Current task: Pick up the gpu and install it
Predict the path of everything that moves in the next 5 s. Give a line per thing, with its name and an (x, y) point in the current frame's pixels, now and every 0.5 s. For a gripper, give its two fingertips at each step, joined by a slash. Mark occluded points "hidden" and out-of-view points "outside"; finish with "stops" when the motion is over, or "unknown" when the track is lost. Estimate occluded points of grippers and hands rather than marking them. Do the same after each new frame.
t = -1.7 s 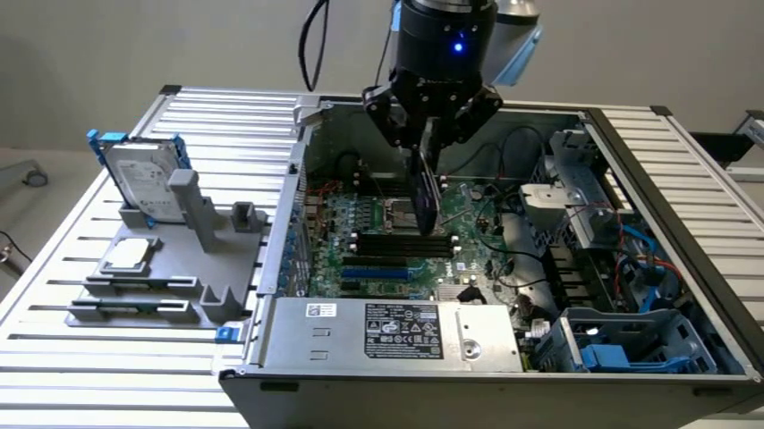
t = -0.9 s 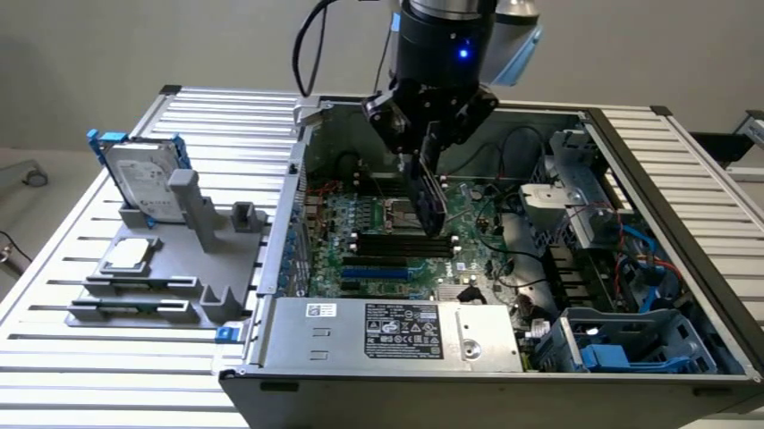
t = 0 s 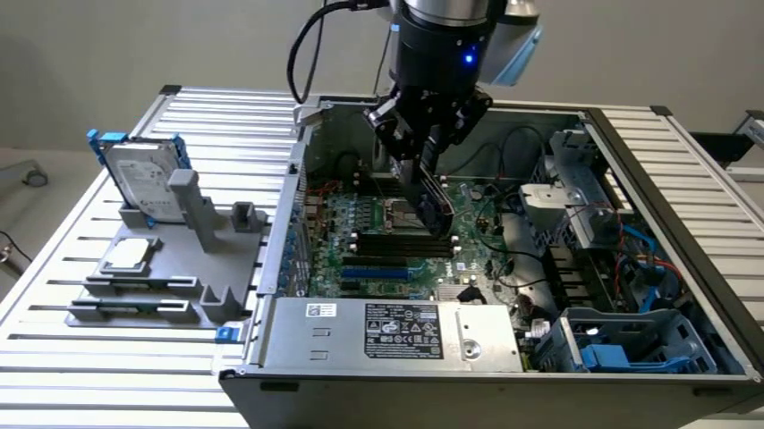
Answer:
graphics card with black cooler: (417, 187) (415, 188) (413, 189) (412, 189) (410, 191) (408, 193) (406, 194) (404, 196) (402, 198) stops
gripper: (422, 173)/(410, 176) (421, 175)/(410, 179) (420, 177)/(409, 182) (419, 179)/(409, 185) (418, 182)/(409, 188) (416, 184)/(409, 191) (415, 186)/(409, 194) (414, 188)/(409, 197) (413, 191)/(409, 199) (412, 194)/(409, 203) (411, 197)/(409, 207)

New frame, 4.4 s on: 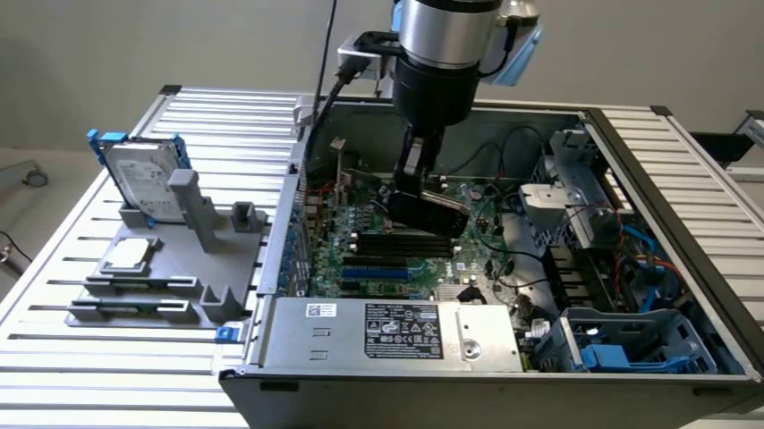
graphics card with black cooler: (401, 200) (400, 203) (398, 206) (396, 208) (391, 210) (386, 212) (385, 217) (384, 223) (384, 228) (383, 234) (381, 236)
gripper: (412, 193)/(409, 202) (411, 197)/(409, 206) (410, 199)/(409, 209) (409, 200)/(410, 210) (406, 200)/(407, 210) (395, 202)/(395, 212) (395, 208)/(395, 218) (395, 216)/(395, 226) (394, 220)/(395, 230) stops

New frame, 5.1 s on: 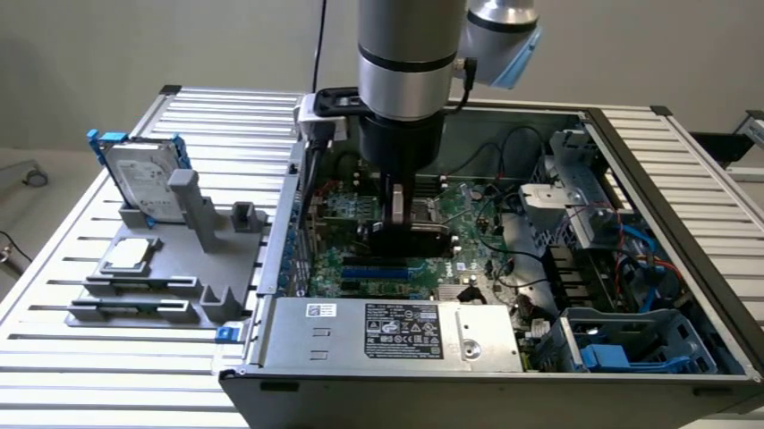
graphics card with black cooler: (381, 236) (379, 239) (378, 241) (377, 243) (376, 244) (375, 246) stops
gripper: (391, 225)/(391, 235) (388, 230)/(388, 240) (387, 231)/(388, 241) (387, 233)/(387, 244) (387, 234)/(387, 245) (386, 237)/(386, 248) stops

